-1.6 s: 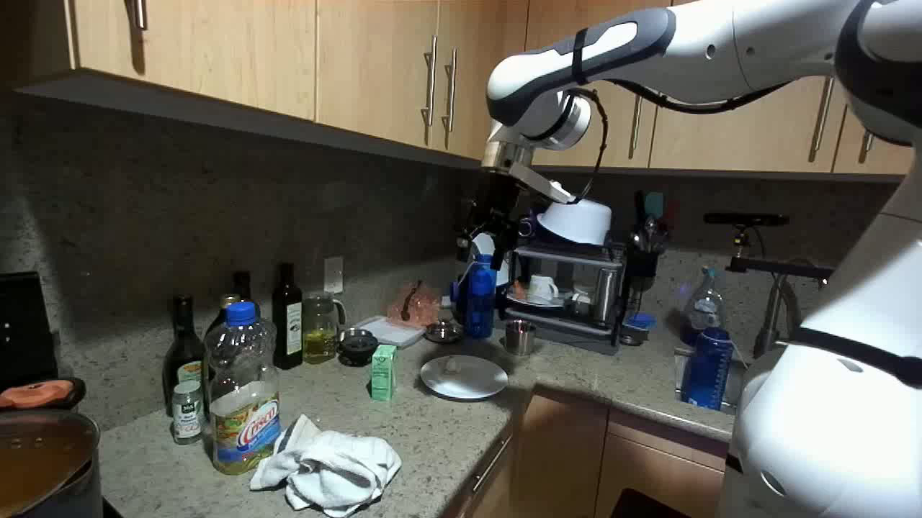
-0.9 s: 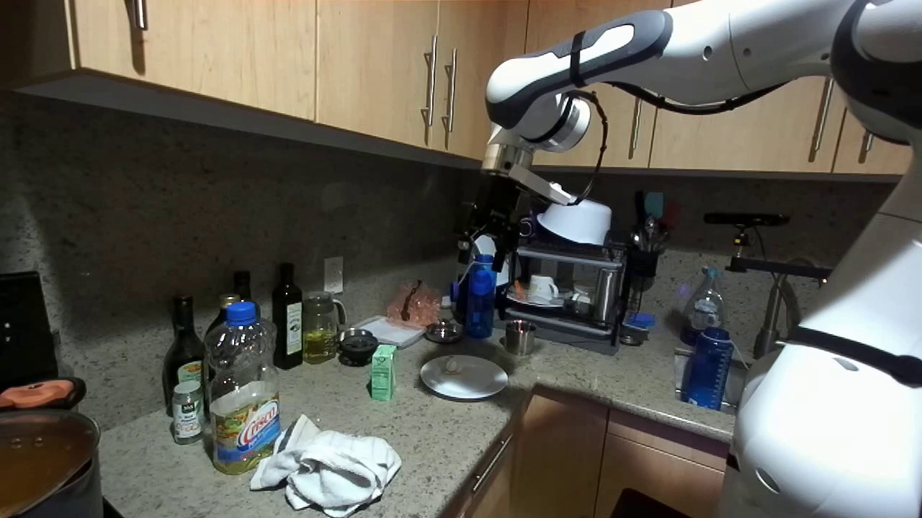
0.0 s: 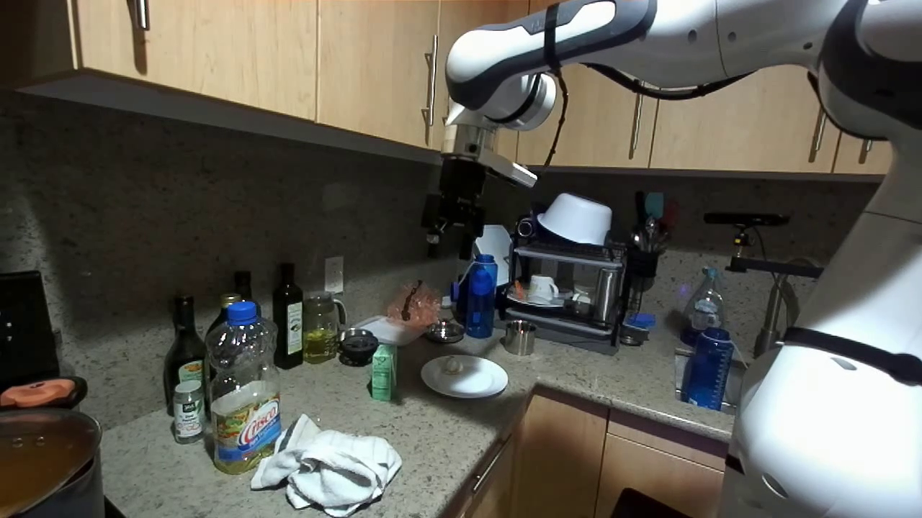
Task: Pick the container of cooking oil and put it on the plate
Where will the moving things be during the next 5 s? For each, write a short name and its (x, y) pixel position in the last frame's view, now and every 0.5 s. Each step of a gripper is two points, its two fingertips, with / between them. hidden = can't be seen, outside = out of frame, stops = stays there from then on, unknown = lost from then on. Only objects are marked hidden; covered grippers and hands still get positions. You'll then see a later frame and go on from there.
gripper: (462, 260)/(434, 258) (446, 246)/(424, 245) (435, 253)/(414, 250) (387, 274)/(373, 276) (357, 284)/(355, 289) (355, 283)/(354, 289) (319, 270)/(332, 281) (279, 262)/(305, 275) (271, 273)/(290, 290) (264, 289)/(278, 313) (260, 279)/(272, 309)

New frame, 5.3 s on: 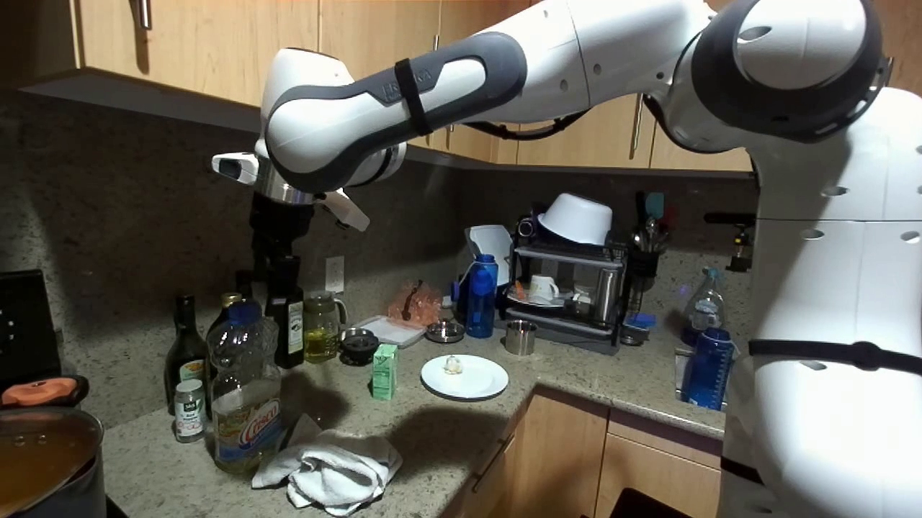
Crisco cooking oil bottle: (244, 390) (244, 390) (244, 390) (244, 390) (244, 390) (246, 390) (246, 386) (249, 386) (261, 387) (273, 372) (285, 349)
gripper: (259, 282)/(272, 313) (256, 287)/(272, 319) (230, 285)/(247, 318) (227, 300)/(243, 332) (234, 301)/(250, 333) (244, 312)/(254, 332) (247, 312)/(255, 327) (250, 311)/(258, 326) (262, 312)/(270, 326) (275, 299)/(282, 312) (288, 270)/(293, 284)

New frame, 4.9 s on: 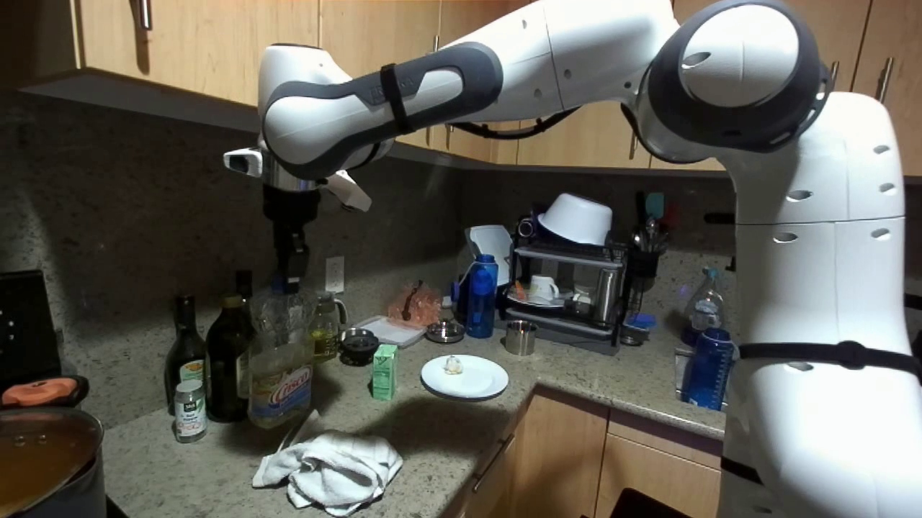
Crisco cooking oil bottle: (281, 355) (297, 332) (318, 321) (337, 310) (344, 301) (353, 297) (380, 289) (406, 281) (435, 295) (447, 327) (449, 357)
gripper: (284, 277)/(290, 291) (301, 257)/(305, 270) (324, 251)/(327, 264) (342, 242)/(344, 254) (348, 231)/(350, 243) (347, 235)/(349, 247) (374, 225)/(375, 236) (409, 224)/(408, 234) (440, 231)/(438, 240) (445, 260)/(444, 269) (452, 294)/(447, 303)

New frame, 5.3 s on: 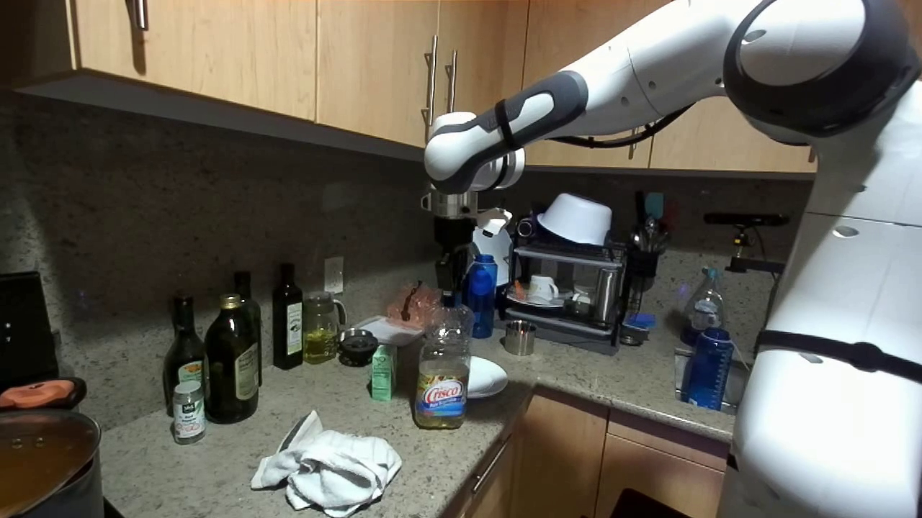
Crisco cooking oil bottle: (444, 363) (454, 353) (451, 339) (448, 340) (448, 340) (457, 335) (467, 332) stops
gripper: (455, 298)/(449, 305) (467, 286)/(460, 292) (464, 274)/(455, 281) (459, 272)/(451, 278) (457, 280)/(449, 286) (465, 274)/(455, 280) (480, 276)/(470, 281) (482, 281)/(472, 286) (485, 281)/(474, 286) stops

